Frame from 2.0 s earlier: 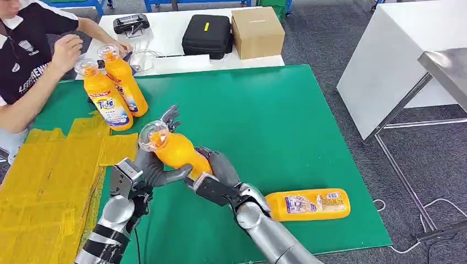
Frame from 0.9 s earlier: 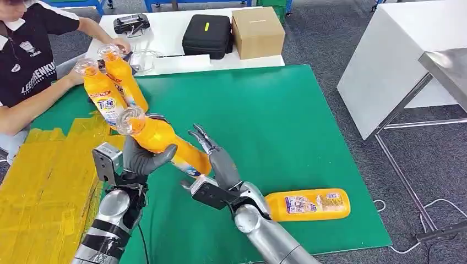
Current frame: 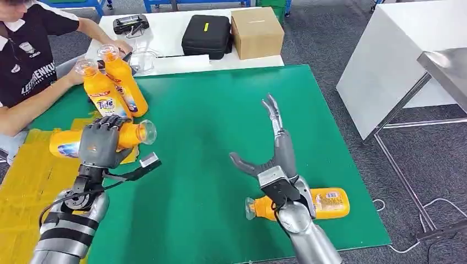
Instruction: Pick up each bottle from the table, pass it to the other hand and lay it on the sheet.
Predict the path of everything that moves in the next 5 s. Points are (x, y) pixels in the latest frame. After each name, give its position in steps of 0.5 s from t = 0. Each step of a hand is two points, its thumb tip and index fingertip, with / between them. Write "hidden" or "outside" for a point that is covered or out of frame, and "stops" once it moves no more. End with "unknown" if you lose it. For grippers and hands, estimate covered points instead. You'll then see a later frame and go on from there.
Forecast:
orange detergent bottle: (99, 140) (82, 173) (77, 176) (81, 175) (91, 170) (92, 172) (89, 167) (89, 164) (88, 164) (91, 162) (101, 148)
left robot hand: (133, 150)/(125, 119) (117, 173)/(113, 147) (112, 177)/(105, 136) (115, 176)/(107, 136) (119, 174)/(113, 130) (121, 175)/(116, 133) (120, 174)/(115, 137) (118, 173)/(113, 134) (126, 168)/(117, 124) (135, 167)/(108, 124) (137, 173)/(111, 129)
right robot hand: (231, 154)/(269, 94) (232, 152)/(268, 93) (232, 152)/(267, 93) (231, 155)/(266, 96) (225, 169)/(247, 107) (227, 172)/(246, 110) (227, 173)/(243, 112) (225, 175)/(241, 114) (226, 179)/(243, 119) (237, 184)/(249, 127) (266, 200)/(259, 150)
human hand on the left: (88, 77)/(91, 64) (88, 77)/(91, 64) (88, 77)/(91, 64) (88, 77)/(91, 64) (88, 77)/(91, 64) (88, 77)/(91, 64) (88, 77)/(91, 64) (87, 75)/(90, 62) (69, 79)/(71, 74) (88, 140)/(78, 165) (91, 131)/(83, 159)

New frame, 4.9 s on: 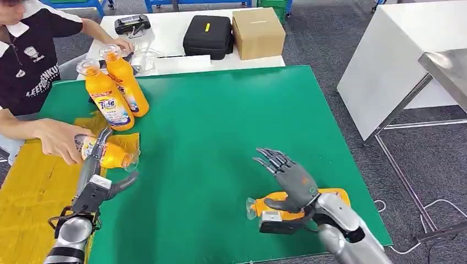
orange detergent bottle: (103, 152) (95, 131) (86, 110) (78, 90) stops
orange detergent bottle: (301, 205) (300, 203) (300, 202) (299, 201) (299, 204) (300, 203) (299, 200) (297, 197) (296, 195) (293, 195) (260, 147)
left robot hand: (136, 173)/(110, 128) (141, 175)/(114, 130) (145, 177)/(118, 132) (149, 179)/(122, 134) (147, 178)/(120, 134) (149, 171)/(122, 126) (150, 173)/(123, 128) (151, 177)/(124, 133) (151, 180)/(125, 136) (152, 179)/(125, 136) (177, 186)/(159, 135)
right robot hand: (264, 201)/(256, 150) (275, 199)/(269, 151) (286, 198)/(282, 153) (297, 196)/(295, 155) (288, 205)/(283, 160) (273, 224)/(263, 177) (281, 223)/(271, 180) (294, 216)/(288, 179) (305, 211)/(300, 178) (304, 211)/(296, 179) (263, 171)/(273, 139)
human hand on the left: (93, 134)/(82, 163) (87, 120)/(85, 145) (81, 105)/(88, 127) (75, 90)/(91, 109) (75, 93)/(91, 115) (76, 93)/(93, 114) (76, 88)/(91, 101) (76, 83)/(87, 84) (75, 78)/(85, 71) stops

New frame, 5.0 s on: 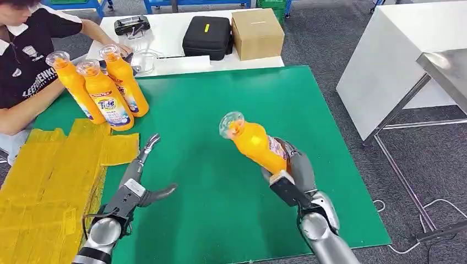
orange detergent bottle: (260, 147) (258, 134) (211, 150) (186, 164) (177, 161) (158, 150) (122, 155) (94, 170) (87, 165) (85, 160) (83, 165)
left robot hand: (177, 186)/(159, 135) (190, 186)/(176, 132) (201, 182)/(191, 123) (199, 181)/(193, 124) (192, 175)/(186, 128) (177, 160)/(159, 129) (146, 163)/(135, 134) (120, 179)/(121, 149) (106, 182)/(105, 148) (109, 174)/(94, 136) (124, 163)/(90, 125)
right robot hand: (263, 171)/(273, 139) (251, 161)/(270, 134) (204, 179)/(223, 154) (182, 196)/(199, 166) (188, 194)/(204, 158) (200, 185)/(221, 139) (232, 175)/(257, 126) (247, 171)/(277, 119) (245, 171)/(274, 117) (246, 174)/(276, 120) (250, 177)/(282, 125)

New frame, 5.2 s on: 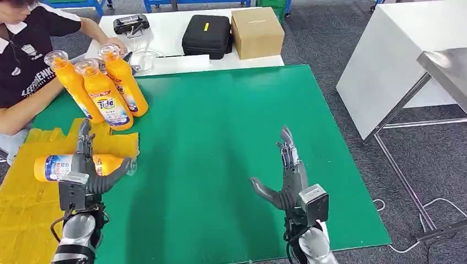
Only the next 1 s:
left robot hand: (130, 159)/(88, 121) (148, 184)/(117, 138) (151, 190)/(122, 144)
right robot hand: (252, 179)/(285, 127) (259, 189)/(297, 137) (262, 196)/(299, 146)

